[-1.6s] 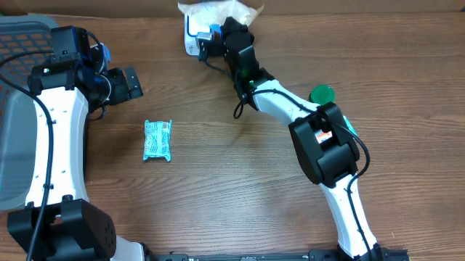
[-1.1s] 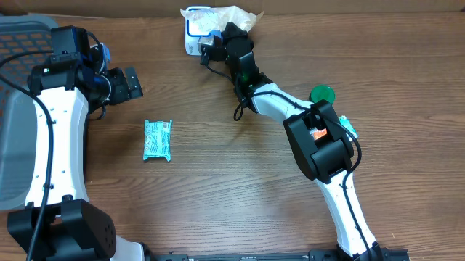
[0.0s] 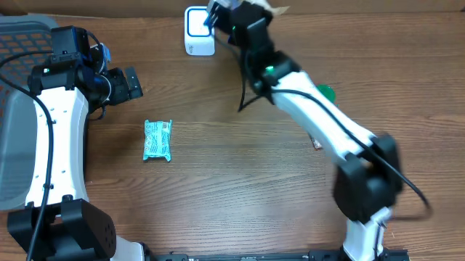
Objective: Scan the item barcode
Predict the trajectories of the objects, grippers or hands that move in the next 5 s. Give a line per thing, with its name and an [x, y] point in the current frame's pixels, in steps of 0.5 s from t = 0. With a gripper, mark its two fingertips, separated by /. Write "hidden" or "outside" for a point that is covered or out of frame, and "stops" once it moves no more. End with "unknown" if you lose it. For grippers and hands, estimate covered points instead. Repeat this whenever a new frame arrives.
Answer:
brown and cream snack pouch: [249, 6] [290, 46] [330, 86] [345, 107] [355, 113] [364, 126] [372, 140] [379, 151] stops
robot's left gripper: [106, 98]/[139, 82] [106, 98]/[139, 83] [106, 98]/[139, 83] [106, 98]/[139, 83] [106, 98]/[139, 83] [106, 98]/[139, 83] [106, 98]/[139, 83] [106, 98]/[139, 83] [118, 99]/[146, 78] [119, 104]/[149, 84] [99, 114]/[129, 98]
robot's right gripper: [248, 7]/[248, 7] [295, 70]/[295, 70] [348, 91]/[348, 91] [356, 107]/[356, 107] [366, 112]/[366, 112] [353, 112]/[373, 120] [361, 99]/[387, 112] [326, 90]/[355, 98] [321, 93]/[351, 99] stops

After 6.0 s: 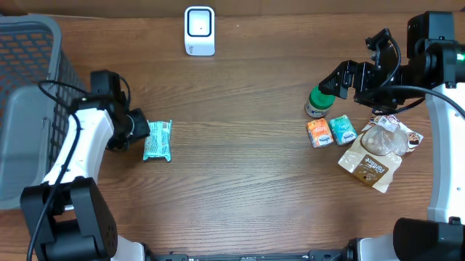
light teal wipes packet: [158, 140] [161, 141] [190, 143] [203, 144] [203, 144] [206, 144] hidden [211, 145] [214, 145] [219, 139] [222, 136]
robot's left gripper: [136, 135]/[146, 129] [156, 139]/[164, 135] [196, 140]/[207, 138] [196, 133]/[202, 131] [180, 141]/[189, 139] [181, 144]/[186, 143] [229, 159]/[231, 158] [201, 143]/[201, 143] [193, 158]/[193, 158] [222, 156]/[222, 156] [214, 121]/[214, 121]
robot's right gripper: [322, 93]/[352, 100] [322, 92]/[352, 99] [322, 91]/[352, 98] [322, 91]/[352, 98] [322, 91]/[352, 97] [322, 91]/[352, 97] [322, 91]/[352, 97] [322, 91]/[352, 98] [322, 91]/[352, 97] [322, 91]/[352, 98] [295, 95]/[324, 101]

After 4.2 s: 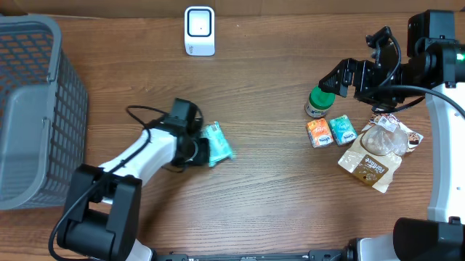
light teal wipes packet: [216, 144] [222, 136] [222, 136] [222, 136] [220, 136] [217, 136] [218, 135] [234, 126] [249, 117] [259, 98] hidden
robot's left gripper: [209, 156]/[209, 156] [222, 138]/[223, 138] [197, 117]/[197, 117] [175, 116]/[179, 115] [169, 117]/[180, 114] [168, 118]/[179, 114] [167, 118]/[179, 114] [164, 118]/[177, 114] [139, 117]/[162, 110] [125, 120]/[157, 109] [125, 119]/[157, 108]
robot's right gripper: [322, 91]/[352, 97] [316, 93]/[346, 98] [286, 99]/[314, 106] [262, 107]/[286, 115] [230, 131]/[247, 136] [222, 135]/[236, 140] [225, 140]/[226, 141] [245, 133]/[245, 133] [264, 118]/[264, 118] [276, 111]/[276, 111] [250, 19]/[250, 19]

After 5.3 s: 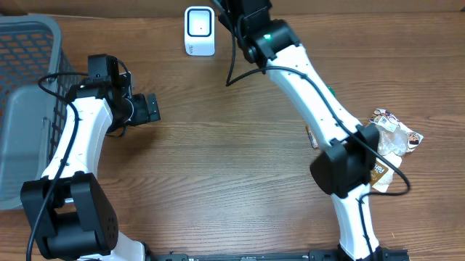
light teal wipes packet: hidden hidden [206, 10] [204, 11] [209, 7] [245, 11] [328, 53] [350, 91] [341, 120] [347, 133] [347, 133]
robot's right gripper: outside outside [209, 8]/[209, 8] [208, 9]/[208, 9] [210, 2]/[210, 2] [270, 23]/[270, 23] [356, 71]/[356, 71] [359, 101]/[359, 101] [350, 121]/[351, 121] [347, 118]/[363, 119] [343, 93]/[367, 94]

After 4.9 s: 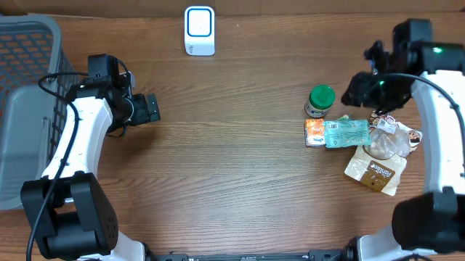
robot's left gripper: [125, 119]/[157, 108] [125, 119]/[157, 108] [125, 119]/[157, 108] [125, 119]/[157, 108] [125, 120]/[157, 108] [125, 120]/[157, 108] [125, 120]/[157, 108] [125, 120]/[157, 108] [125, 119]/[157, 108] [100, 98]/[139, 87] [97, 108]/[141, 106]
robot's right gripper: [343, 100]/[361, 101] [348, 117]/[389, 113] [349, 108]/[390, 102] [323, 110]/[364, 92] [310, 152]/[347, 132] [302, 165]/[336, 144] stops

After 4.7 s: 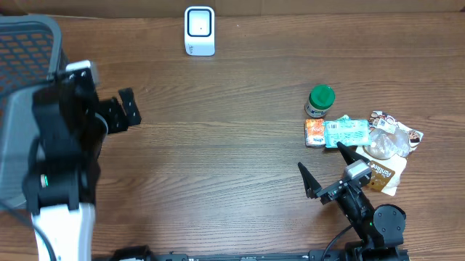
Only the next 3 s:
robot's left gripper: [86, 97]/[128, 86] [109, 128]/[152, 130] [120, 150]/[160, 151] stops

